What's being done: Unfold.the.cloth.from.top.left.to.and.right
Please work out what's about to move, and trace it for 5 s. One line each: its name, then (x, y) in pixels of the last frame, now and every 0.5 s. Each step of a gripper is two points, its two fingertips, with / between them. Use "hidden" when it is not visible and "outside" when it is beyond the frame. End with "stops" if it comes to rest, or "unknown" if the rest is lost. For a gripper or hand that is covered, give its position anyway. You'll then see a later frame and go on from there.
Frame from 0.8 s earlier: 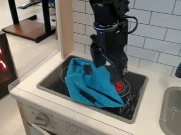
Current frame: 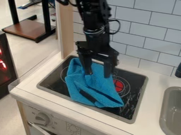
blue cloth: (92, 84) (92, 84) (92, 84) (92, 84) (91, 85) (91, 85) (95, 83) (106, 82) (115, 84) (122, 86) (122, 86)
black robot gripper: (89, 72)/(107, 78) (77, 65)/(98, 69) (71, 66)/(92, 71) (70, 72)/(90, 76) (75, 75)/(88, 79) (80, 76)/(87, 79) (101, 69)/(106, 72) (131, 66)/(135, 68) (143, 72)/(149, 75) (146, 78)/(158, 83) (138, 75)/(160, 82)

